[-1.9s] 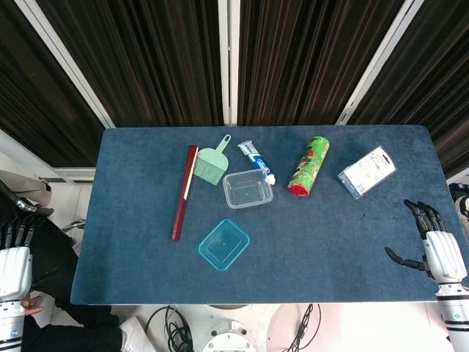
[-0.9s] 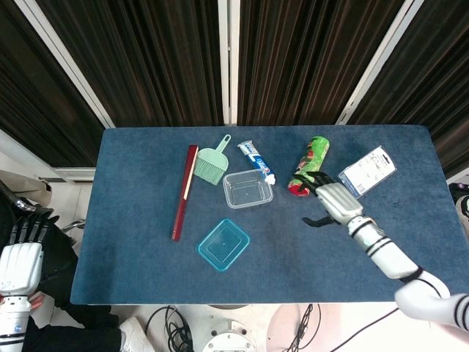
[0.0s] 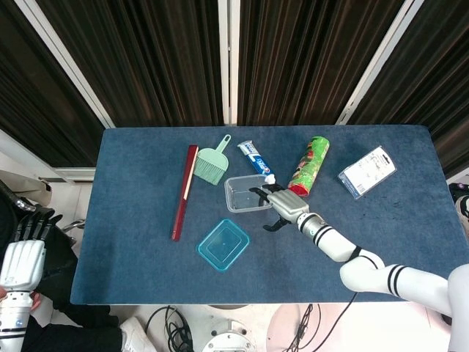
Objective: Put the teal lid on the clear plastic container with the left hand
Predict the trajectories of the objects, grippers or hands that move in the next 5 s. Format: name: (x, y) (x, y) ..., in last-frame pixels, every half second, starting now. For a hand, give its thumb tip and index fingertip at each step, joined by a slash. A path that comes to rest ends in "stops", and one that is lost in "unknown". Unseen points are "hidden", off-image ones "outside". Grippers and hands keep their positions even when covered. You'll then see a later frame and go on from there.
clear plastic container: (249, 194) (252, 204) (250, 198) (249, 194) stops
teal lid: (224, 245) (224, 245) (224, 245) (224, 245) (224, 245) (224, 245) (224, 245) (224, 246) (227, 249) (230, 252) (230, 253)
left robot hand: (72, 264)/(62, 216) (77, 260)/(70, 214) (75, 262)/(68, 214) (92, 260)/(92, 214) (165, 263)/(188, 227) (206, 265)/(240, 230) (226, 261)/(239, 222) (233, 256)/(230, 216) (233, 264)/(237, 225) (226, 277)/(255, 238) (226, 278)/(256, 242)
right robot hand: (263, 227)/(259, 204) (266, 231)/(254, 188) (245, 215)/(235, 174) (248, 210)/(240, 168) (302, 213)/(304, 166) (338, 223)/(346, 174) (349, 231)/(361, 182) (351, 233)/(364, 185) (351, 235)/(364, 187) stops

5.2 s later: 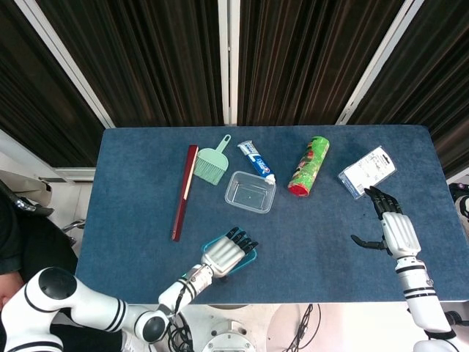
teal lid: (229, 254) (229, 240) (231, 231) (231, 232) (230, 237) (227, 243) (225, 245) (225, 246) (225, 246) (229, 246) (234, 227)
left robot hand: (226, 279)/(257, 243) (215, 262)/(243, 223) (213, 248)/(236, 208) (218, 253)/(242, 214) (219, 259)/(246, 220) (216, 260)/(243, 221) (213, 260)/(239, 221) (213, 262)/(237, 224) (213, 262)/(234, 224) (215, 262)/(235, 225) (224, 250)/(236, 206)

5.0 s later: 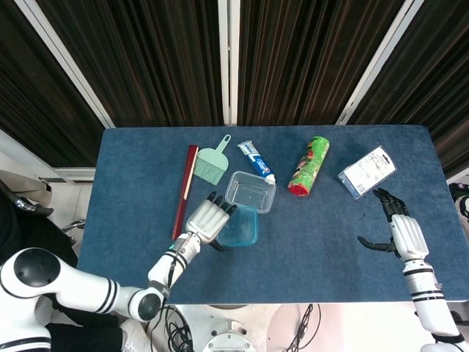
teal lid: (234, 227) (238, 203) (241, 192) (250, 192) (255, 191) (254, 191) (252, 193) stops
left robot hand: (224, 250)/(236, 206) (219, 221)/(244, 183) (219, 204)/(250, 173) (232, 204)/(260, 172) (240, 206)/(264, 172) (241, 208)/(265, 173) (239, 208)/(260, 175) (239, 208)/(260, 175) (237, 210)/(259, 176) (240, 212)/(258, 177) (245, 213)/(257, 177)
right robot hand: (358, 238)/(373, 190) (377, 229)/(398, 180) (382, 232)/(405, 183) (376, 234)/(397, 185) stops
human hand: outside (36, 290)/(39, 298) outside (32, 293)/(29, 301) stops

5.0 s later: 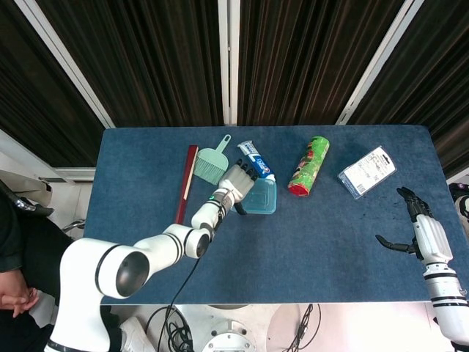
left robot hand: (245, 213)/(257, 177) (248, 213)/(258, 177) (246, 230)/(253, 194) (241, 236)/(247, 202) (240, 237)/(246, 203) (251, 238)/(258, 204) (259, 238)/(266, 204) (253, 229)/(257, 195) (242, 217)/(242, 182) (240, 218)/(240, 183) (211, 203)/(214, 165)

